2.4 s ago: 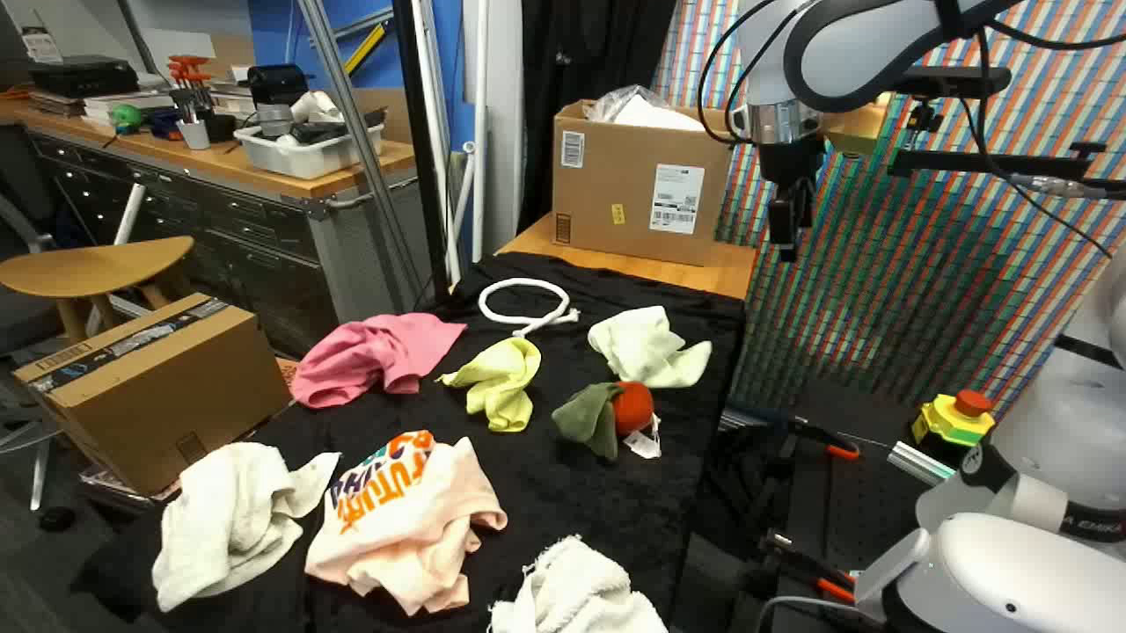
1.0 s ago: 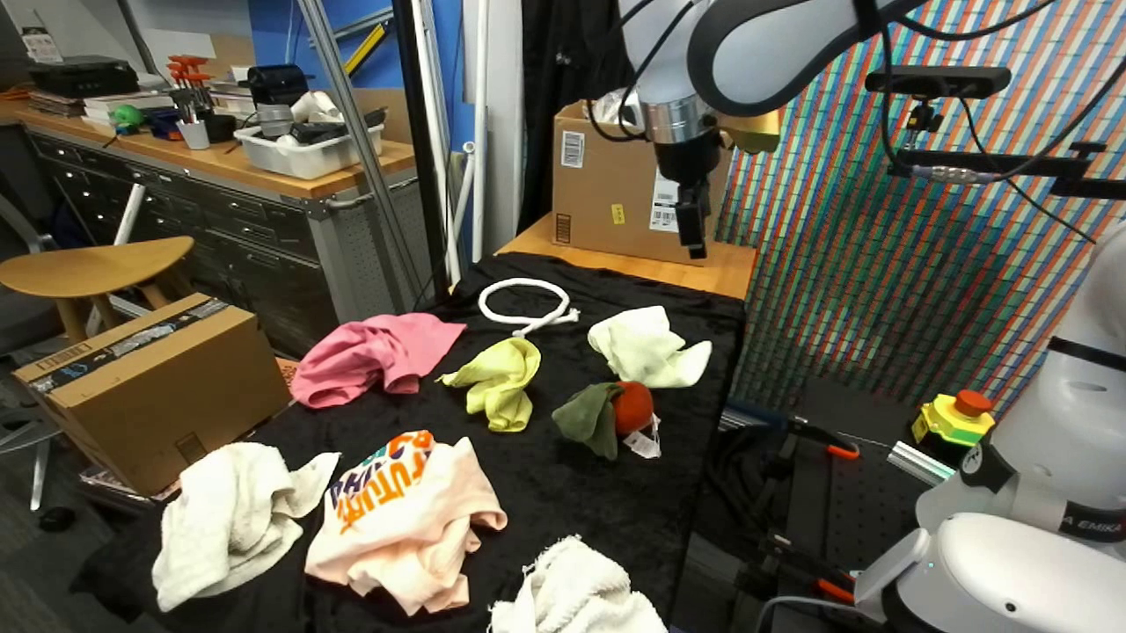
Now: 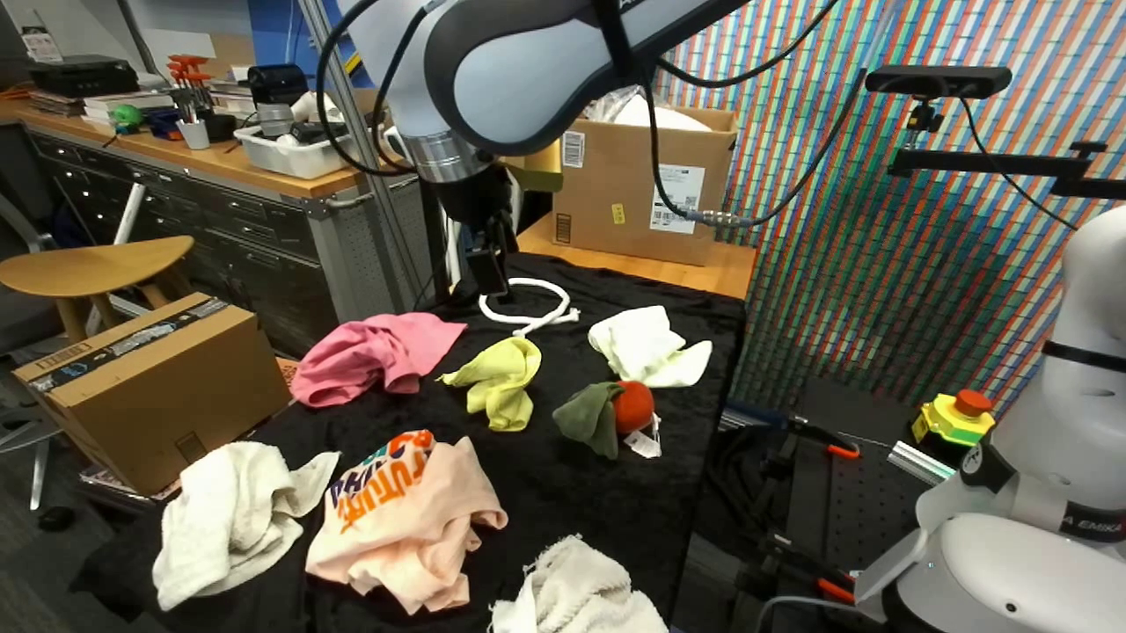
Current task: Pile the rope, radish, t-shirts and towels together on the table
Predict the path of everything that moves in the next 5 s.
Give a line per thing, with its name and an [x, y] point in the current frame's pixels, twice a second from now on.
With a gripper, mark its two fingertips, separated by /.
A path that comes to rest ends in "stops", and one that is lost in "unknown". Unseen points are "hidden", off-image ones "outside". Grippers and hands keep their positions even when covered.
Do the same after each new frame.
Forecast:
gripper: [506, 253]/[504, 301] [455, 302]/[454, 359] [403, 382]/[386, 448] [354, 414]/[313, 481] [317, 443]/[271, 511] [275, 462]/[221, 532] [269, 491]/[214, 564] [253, 490]/[190, 563] [258, 468]/[196, 534] [260, 476]/[225, 515] [273, 479]/[264, 490]

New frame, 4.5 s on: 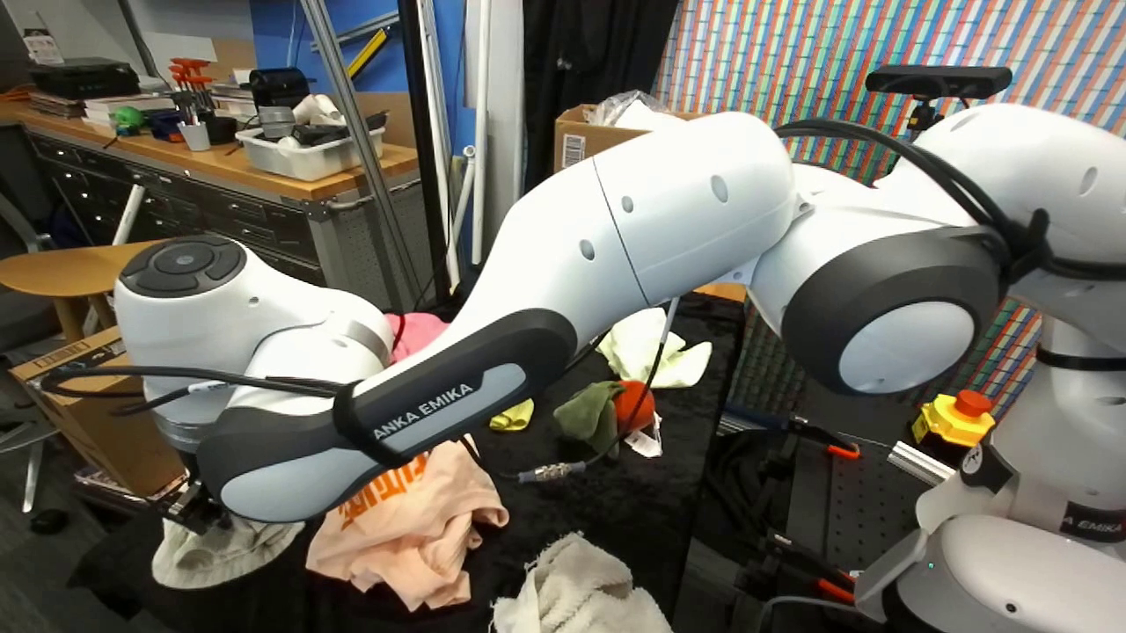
off-white towel: [234, 520] [245, 515] [252, 505] [274, 430] [321, 345] [366, 297] [428, 273] [499, 275] [529, 276] [535, 279] [541, 289]
gripper: [260, 476]/[223, 518] [271, 480]/[262, 491] [276, 452]/[269, 462] [290, 356]/[284, 365] [341, 259]/[335, 266] [390, 223]/[385, 230] [445, 207]/[440, 213] [520, 221]/[514, 226] [560, 229]/[555, 233] [555, 233]/[548, 237] [554, 234]/[526, 250]

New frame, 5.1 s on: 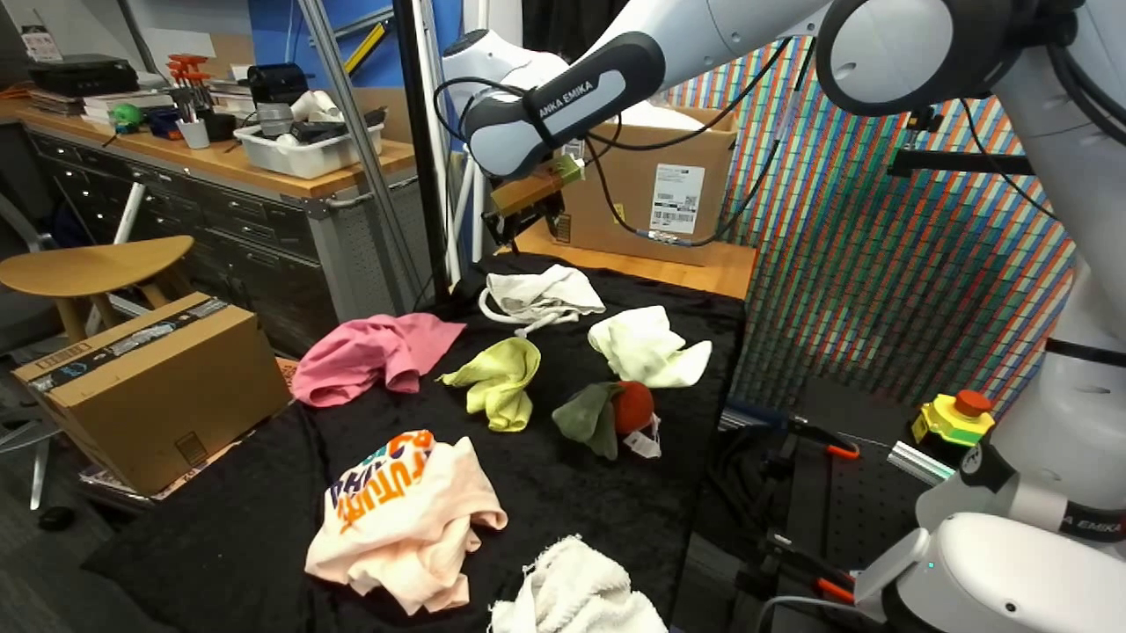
pink t-shirt: [371, 357] [371, 357] [371, 357] [371, 357] [371, 357] [371, 357] [371, 357] [370, 357] [369, 354] [367, 348] [384, 332]
gripper: [553, 234]/[520, 252] [519, 245]/[483, 273] [474, 269]/[446, 305] [435, 293]/[410, 328] [431, 334]/[396, 366] [416, 341]/[375, 369] [414, 347]/[376, 377] [412, 348]/[393, 364] [404, 347]/[402, 349] [402, 323]/[400, 325] [428, 294]/[426, 296]

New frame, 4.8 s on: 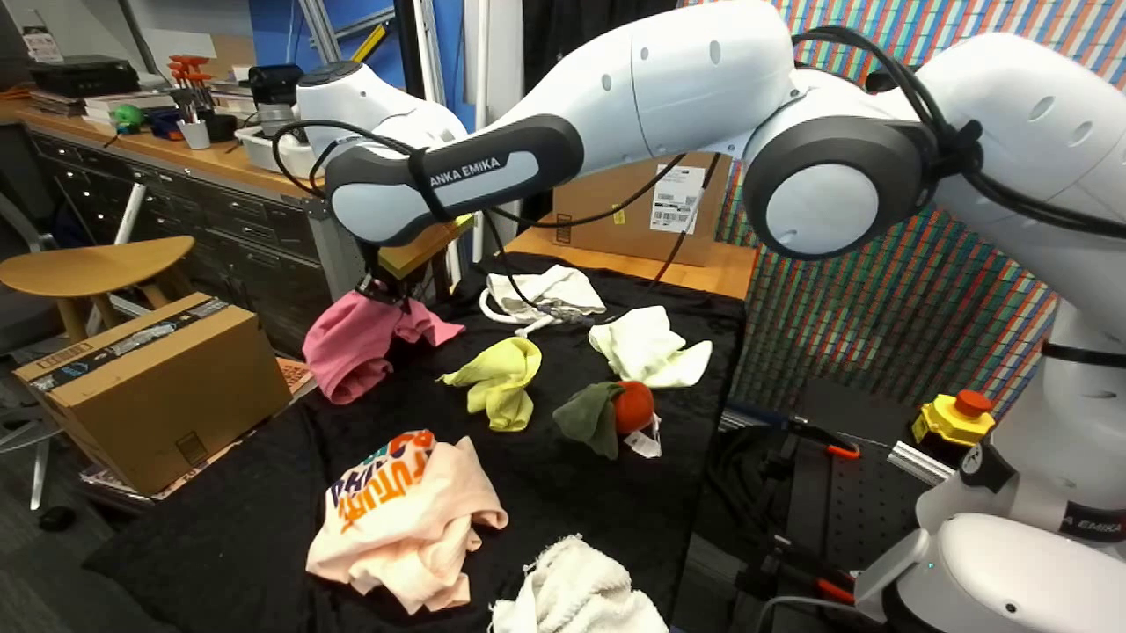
pink t-shirt: [368, 343] [412, 317] [491, 297] [547, 277] [538, 277] [523, 285] [527, 288] stops
gripper: [412, 306]/[409, 308] [465, 279]/[462, 281] [543, 263]/[541, 264] [608, 241]/[605, 241] [588, 245]/[586, 245] [555, 271]/[552, 271] [570, 279]/[567, 279] [582, 279]/[570, 280] [601, 262]/[563, 268] [616, 256]/[573, 270] [608, 290]/[572, 314]

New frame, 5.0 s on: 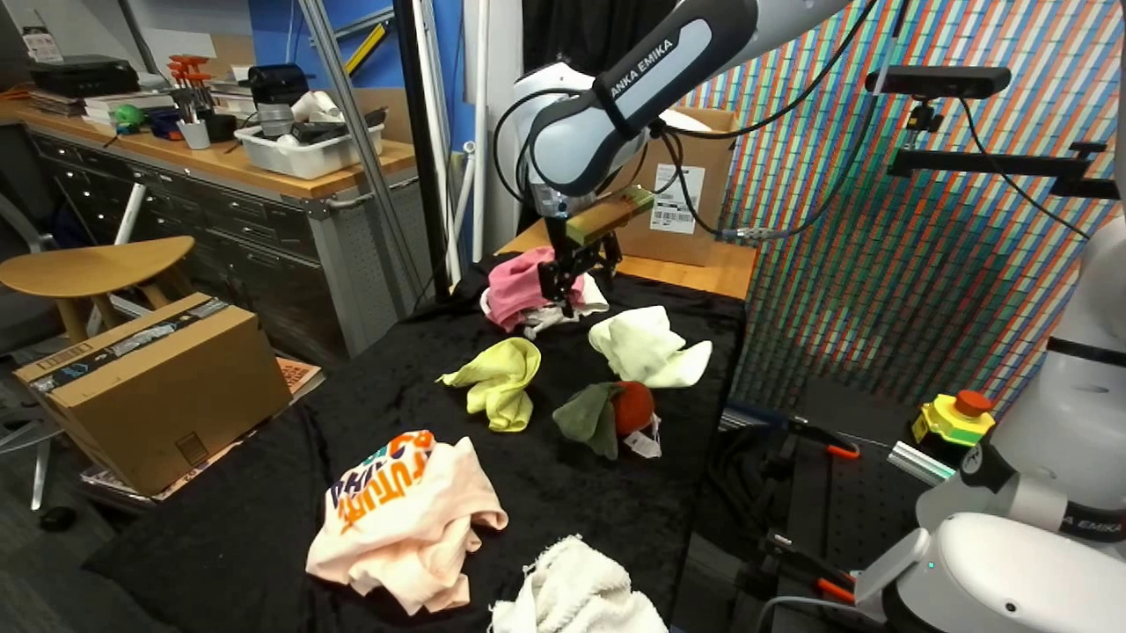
pale green towel: [647, 348] [647, 348] [647, 348] [649, 351] [648, 351] [638, 339] [609, 310] [588, 298] [577, 301] [569, 304] [573, 310]
gripper: [608, 290]/[572, 314] [634, 314]/[600, 341] [653, 327]/[617, 354] [657, 335]/[621, 361] [649, 348]/[629, 362] [625, 333]/[621, 335] [602, 293]/[597, 294] [577, 252]/[572, 252] [556, 256]/[551, 256] [551, 288]/[547, 289] [561, 294]/[557, 295]

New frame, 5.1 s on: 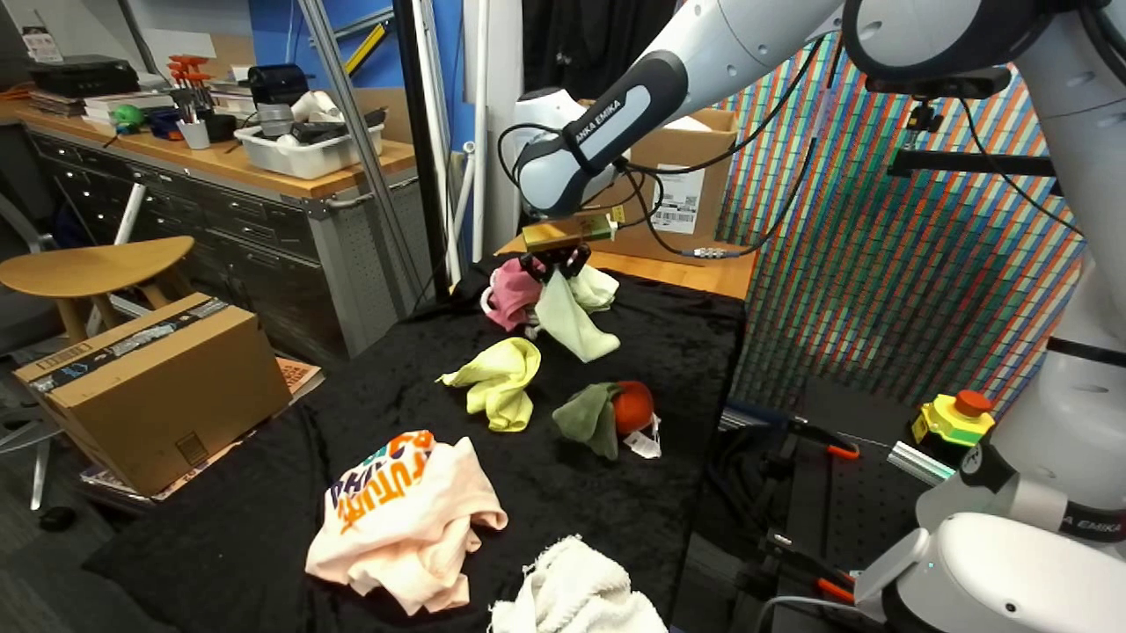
yellow towel: [496, 382] [496, 382] [496, 382] [496, 382] [496, 382] [494, 384] [493, 386] [493, 389] [493, 386] [498, 369] [507, 320]
gripper: [563, 293]/[556, 295] [577, 280]/[545, 290] [577, 253]/[535, 271] [551, 277]/[512, 305] [542, 318]/[506, 351] [532, 335]/[497, 368] [524, 344]/[485, 375] [526, 361]/[486, 392] [519, 374]/[496, 390] [516, 358]/[509, 363] [523, 308]/[516, 311]

